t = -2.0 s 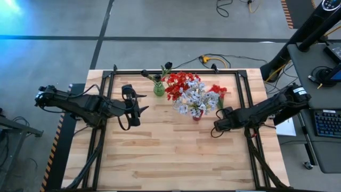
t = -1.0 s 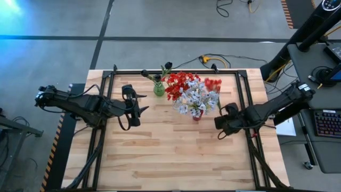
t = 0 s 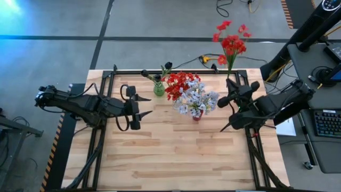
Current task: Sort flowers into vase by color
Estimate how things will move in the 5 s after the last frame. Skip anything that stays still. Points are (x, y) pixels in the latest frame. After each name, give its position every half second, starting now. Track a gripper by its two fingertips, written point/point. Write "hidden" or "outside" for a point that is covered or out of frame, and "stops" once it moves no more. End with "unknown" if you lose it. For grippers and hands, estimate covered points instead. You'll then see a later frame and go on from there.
red poppy bunch with green stem: (231, 50) (219, 43) (190, 60) (164, 107) (153, 128) (147, 148) (151, 146) (147, 147) (142, 149) (136, 152) (138, 152)
robot's left gripper: (151, 100)/(153, 110) (152, 102)/(153, 112) (155, 102)/(155, 112) (157, 110)/(156, 121) (149, 124)/(148, 135) (142, 134)/(140, 145) (141, 142)/(138, 153) (153, 143)/(151, 153) (156, 146)/(154, 155) (155, 149)/(155, 149) (156, 145)/(156, 145)
robot's right gripper: (226, 80)/(226, 80) (226, 72)/(226, 72) (209, 85)/(210, 84) (194, 117)/(194, 117) (187, 136)/(187, 136) (178, 147)/(178, 147) (165, 149)/(165, 149) (157, 149)/(157, 149) (153, 149)/(153, 149) (154, 149)/(154, 147) (158, 150)/(161, 142)

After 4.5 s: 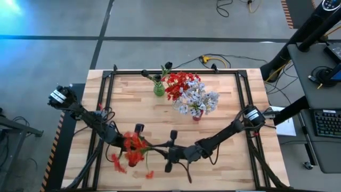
red poppy bunch with green stem: (136, 152) (138, 152) (140, 151) (141, 149) (142, 144) (149, 131) (154, 122) (155, 118) (155, 114) (186, 127) (183, 123)
robot's left gripper: (155, 149)/(155, 149) (156, 145)/(156, 145) (156, 146)/(156, 147) (156, 146)/(156, 147) (157, 141)/(156, 146) (154, 132)/(155, 142) (150, 128)/(151, 138) (150, 127)/(151, 137) (150, 127)/(151, 137) (150, 127)/(151, 136) (154, 126)/(154, 136)
robot's right gripper: (154, 149)/(154, 147) (158, 150)/(161, 142) (149, 149)/(151, 140) (148, 147)/(148, 144) (149, 144)/(149, 144) (159, 128)/(159, 128) (162, 121)/(162, 120) (163, 116)/(163, 116) (164, 111)/(165, 111) (184, 127)/(184, 126) (193, 126)/(193, 126)

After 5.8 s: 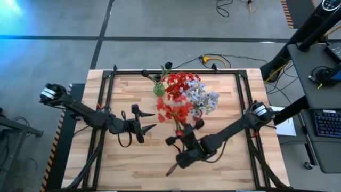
red poppy bunch with green stem: (176, 115) (159, 101) (152, 112) (153, 117) (159, 100) (158, 89) (154, 92) (149, 93) (146, 93) (143, 93) (147, 95)
robot's left gripper: (155, 115)/(156, 124) (145, 105)/(147, 113) (148, 115)/(148, 124) stops
robot's right gripper: (176, 116)/(176, 116) (168, 105)/(168, 105) (151, 111)/(151, 111) (162, 110)/(162, 110) (169, 97)/(169, 97) (166, 95)/(166, 95) (155, 104)/(156, 104) (163, 97)/(163, 97) (155, 96)/(155, 96) (155, 98)/(155, 97) (161, 95)/(161, 95)

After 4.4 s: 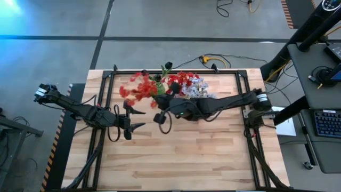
red poppy bunch with green stem: (143, 92) (146, 94) (149, 96) stops
pale blue flower bunch: (195, 95) (197, 94) (199, 94) (200, 93) (201, 93) (202, 93) (203, 93) stops
robot's left gripper: (146, 114)/(145, 123) (146, 114)/(146, 123) (146, 114)/(146, 123) (146, 114)/(146, 123) (146, 114)/(146, 123) (146, 114)/(146, 123) (146, 114)/(146, 123) (146, 114)/(146, 123) (147, 117)/(146, 126) (152, 107)/(154, 116) (158, 102)/(161, 110)
robot's right gripper: (153, 97)/(153, 97) (160, 96)/(161, 95) stops

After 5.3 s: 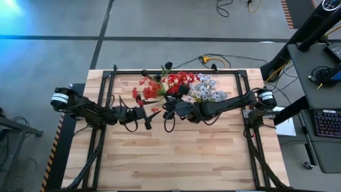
red poppy bunch with green stem: (151, 93) (149, 89) (148, 93) (146, 103) (145, 113) (143, 123) (143, 130) (147, 127) (153, 123) (158, 119) (158, 119)
robot's left gripper: (158, 102)/(161, 110) (158, 101)/(161, 110) (159, 106)/(161, 115) (159, 110)/(159, 120) (161, 114)/(159, 124) (167, 118)/(164, 128) (168, 121)/(166, 128) (172, 126)/(172, 128) (171, 124)/(171, 124) (170, 121)/(170, 121) (170, 121)/(170, 121)
robot's right gripper: (164, 95)/(166, 92) (165, 94)/(165, 93) (163, 98)/(163, 98) (161, 109)/(162, 109) (162, 115)/(163, 114) (157, 124)/(157, 123) (156, 126)/(156, 126) (156, 126)/(156, 126) (161, 124)/(165, 117) (162, 123)/(168, 113) (162, 118)/(166, 111)

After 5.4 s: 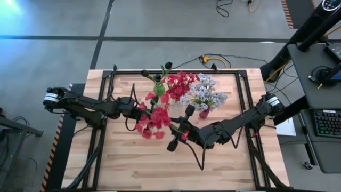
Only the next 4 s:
red poppy bunch with green stem: (158, 118) (163, 109) (166, 96) (166, 98) (166, 97) (166, 93) (166, 90) (166, 87) (165, 87)
robot's left gripper: (170, 121)/(170, 121) (169, 116)/(168, 125) (152, 105)/(152, 117) (142, 102)/(142, 113) (139, 100)/(140, 111) (137, 97)/(139, 108) stops
robot's right gripper: (162, 117)/(163, 116) (166, 112)/(166, 112) (171, 100)/(171, 100) (162, 106)/(162, 106) (168, 98)/(168, 98) (170, 97)/(170, 97) (171, 93)/(171, 93) stops

